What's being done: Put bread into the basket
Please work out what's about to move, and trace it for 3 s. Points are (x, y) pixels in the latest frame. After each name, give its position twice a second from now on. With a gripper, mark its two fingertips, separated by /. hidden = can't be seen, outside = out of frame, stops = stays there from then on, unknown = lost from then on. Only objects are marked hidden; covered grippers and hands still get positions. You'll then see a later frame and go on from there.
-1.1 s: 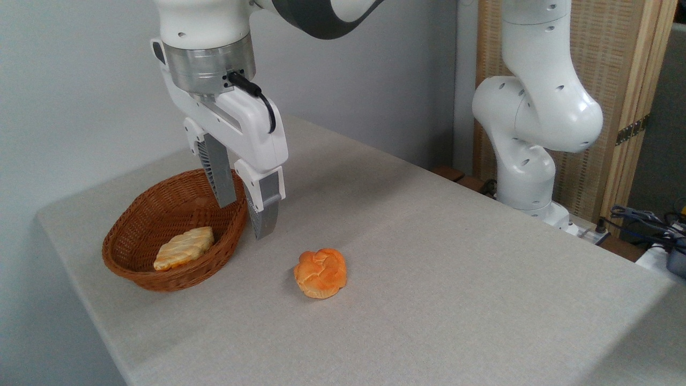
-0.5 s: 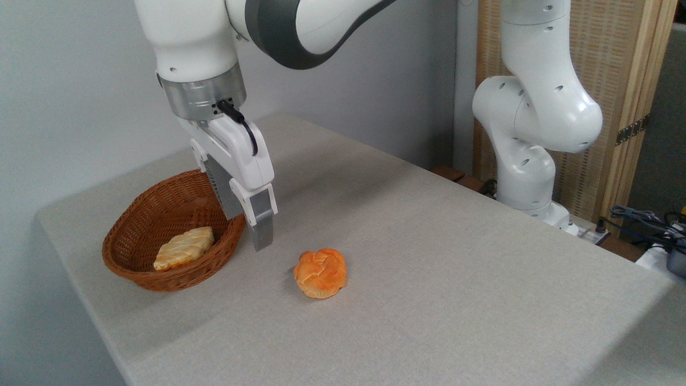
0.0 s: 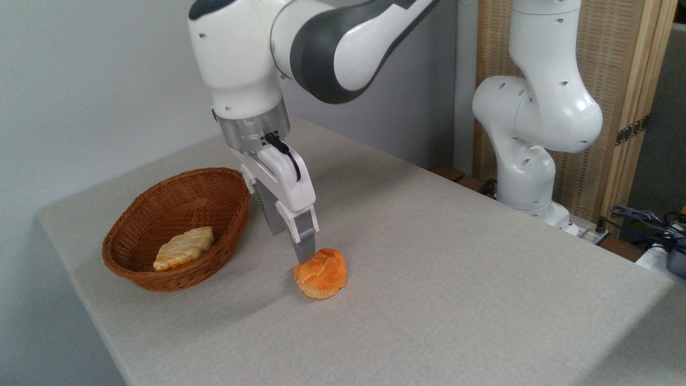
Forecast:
round orange bread bun: (320, 273) (320, 273) (319, 272) (279, 242) (221, 206) (202, 201) (206, 210)
robot gripper: (278, 233)/(307, 262) (300, 261)/(326, 288) (304, 265)/(324, 287) (267, 236)/(281, 252) (210, 200)/(224, 215) (189, 187)/(208, 204) (189, 182)/(215, 203)

